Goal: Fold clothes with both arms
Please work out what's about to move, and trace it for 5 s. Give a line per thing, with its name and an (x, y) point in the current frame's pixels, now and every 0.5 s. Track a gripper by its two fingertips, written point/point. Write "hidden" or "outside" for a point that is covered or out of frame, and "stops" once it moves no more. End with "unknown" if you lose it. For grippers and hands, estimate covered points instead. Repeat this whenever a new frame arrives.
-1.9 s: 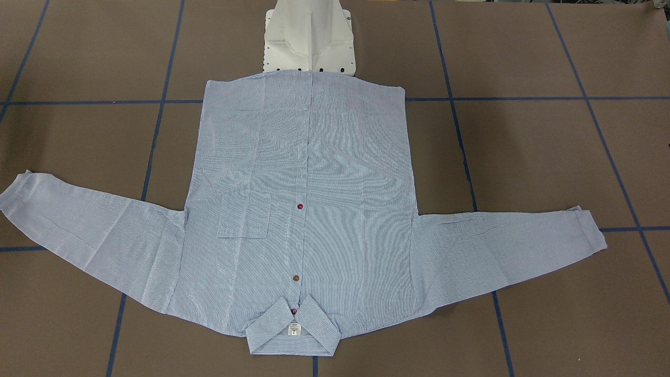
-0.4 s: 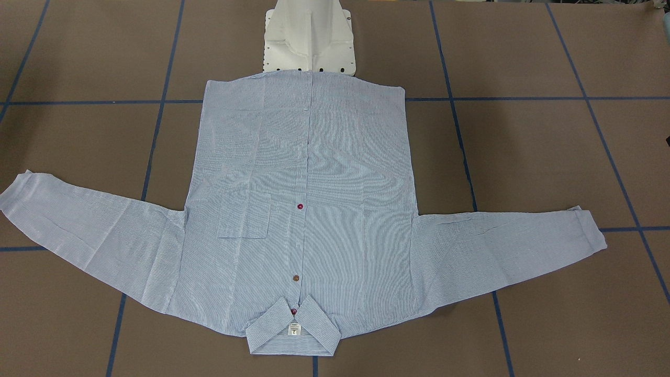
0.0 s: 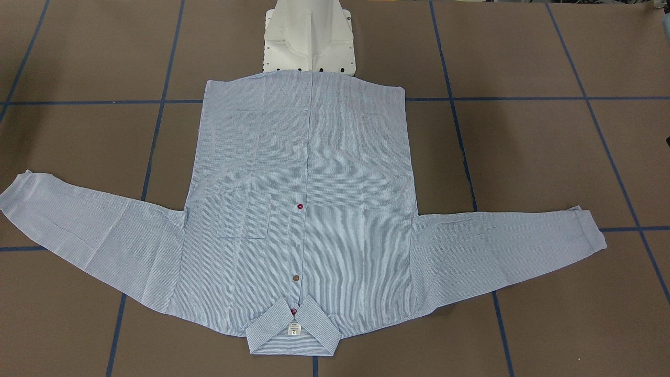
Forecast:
robot's right gripper: outside outside (21, 178)/outside (26, 180)/(1, 167) (25, 182)/(1, 167) (32, 182)/(9, 168) (36, 181)/(18, 170) (35, 183)/(20, 173) (34, 178)/(33, 177) (55, 185)/(55, 184) (141, 213)/(140, 212)

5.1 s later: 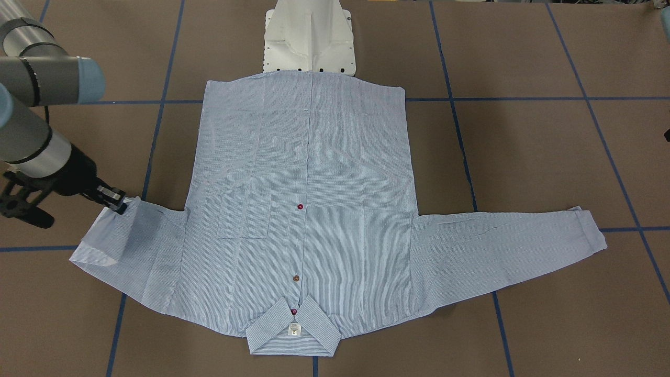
light blue striped shirt: (315, 216) (321, 216) (327, 216) stops
robot's left gripper: outside/(668, 139) outside/(668, 137) outside/(667, 135) outside/(667, 135) outside/(665, 135) outside/(628, 148) (649, 199)/(611, 192) (601, 206)/(569, 204) (600, 210)/(574, 210) (592, 212)/(579, 212) (590, 213)/(580, 213)
robot's right gripper: (159, 216)/(158, 215) (251, 235)/(250, 235) (311, 231)/(309, 231) (332, 227)/(330, 227) (349, 229)/(334, 227) (350, 224)/(311, 219) (279, 220)/(242, 211) (224, 220)/(188, 212) (215, 223)/(179, 214) (208, 225)/(172, 216) (203, 228)/(167, 218)

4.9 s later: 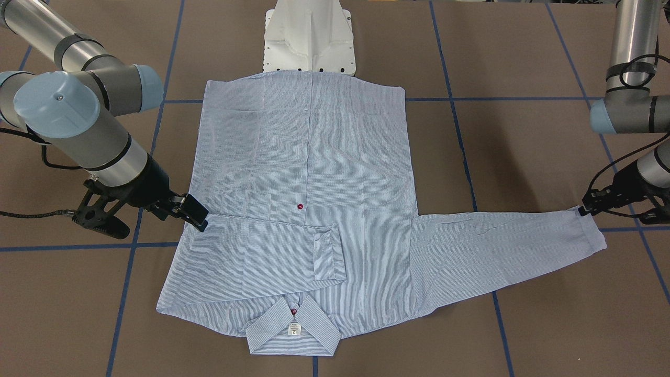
light blue striped shirt: (331, 216) (331, 216) (329, 215) (317, 213) (306, 212) (298, 210) stops
robot's left gripper: (590, 213)/(580, 213) (585, 215)/(583, 215) (564, 222)/(564, 222) (435, 219)/(435, 219) (297, 199)/(297, 199) (239, 199)/(239, 199) (227, 193)/(227, 193) (213, 185)/(211, 184) (212, 181)/(182, 175) (223, 168)/(184, 159) (318, 154)/(283, 141)
robot's right gripper: (203, 228)/(168, 218) (200, 229)/(164, 218) (191, 230)/(156, 219) (164, 229)/(129, 219) (109, 221)/(74, 212) (74, 218)/(38, 211) (71, 218)/(35, 211) (72, 218)/(35, 211) (74, 216)/(38, 209) (112, 194)/(78, 187) (193, 149)/(171, 133)

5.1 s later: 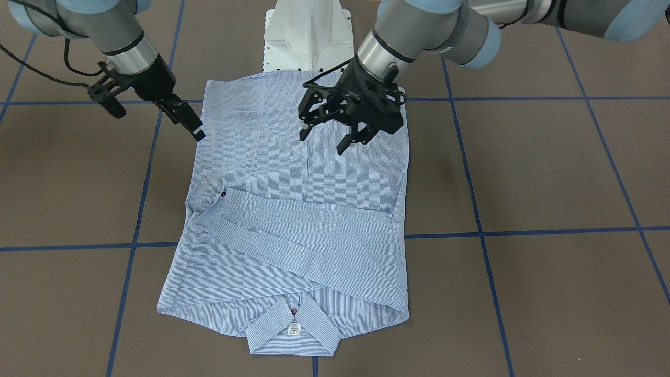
robot's left gripper: (336, 152)/(302, 139) (394, 141)/(361, 126) (403, 133)/(370, 116) (406, 131)/(373, 114) (408, 129)/(375, 112) (411, 129)/(378, 112) (416, 127)/(383, 111) (418, 125)/(386, 111) (428, 105)/(400, 100) (415, 87)/(391, 87) (416, 89)/(394, 91)
robot's right gripper: (201, 140)/(179, 124) (214, 111)/(195, 96) (215, 98)/(201, 86) (219, 91)/(203, 78) (218, 91)/(204, 79) (219, 88)/(206, 77) (216, 86)/(210, 81) (216, 81)/(216, 81) stops

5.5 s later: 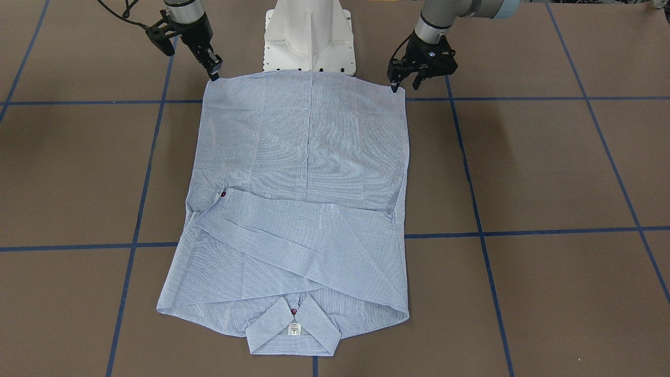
light blue striped shirt: (294, 209) (294, 209) (294, 209) (295, 204) (297, 195) (298, 187) (298, 194) (298, 211) (298, 225) (298, 234) (298, 242)
robot's left gripper: (413, 90)/(394, 92) (407, 91)/(389, 92) (401, 93)/(394, 93) (395, 83)/(394, 83) (390, 49)/(389, 50) (386, 38)/(385, 38) (383, 66)/(383, 66) (405, 98)/(404, 98) (421, 138)/(421, 138) (428, 199)/(428, 199) (424, 247)/(423, 247)
robot's right gripper: (215, 80)/(215, 80) (215, 80)/(215, 80) (215, 79)/(215, 79) (213, 77)/(213, 77) (200, 70)/(200, 70) (191, 68)/(191, 67) (190, 85)/(190, 85) (204, 110)/(204, 109) (184, 152)/(184, 152) (171, 201)/(171, 200) (175, 250)/(175, 250)

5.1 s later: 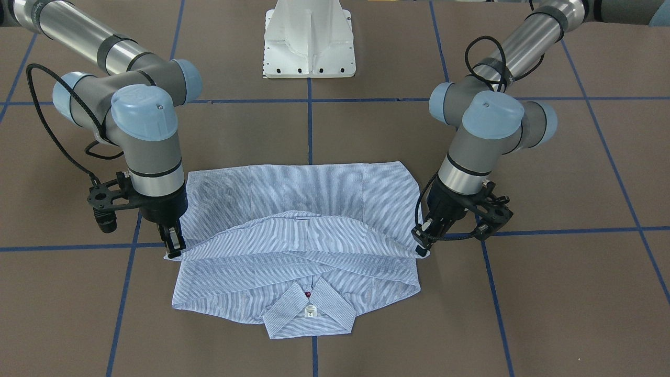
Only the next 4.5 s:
robot's left gripper: (421, 253)/(421, 254) (417, 274)/(416, 275) (417, 277)/(416, 278) (425, 283)/(417, 287) (450, 285)/(440, 291) (456, 278)/(446, 283) (460, 273)/(450, 279) stops
robot's right gripper: (175, 255)/(175, 255) (173, 269)/(173, 269) (174, 283)/(174, 281) (183, 297)/(168, 270) (190, 238)/(171, 213) (201, 185)/(183, 165) (201, 184)/(185, 164) (200, 187)/(187, 170) stops

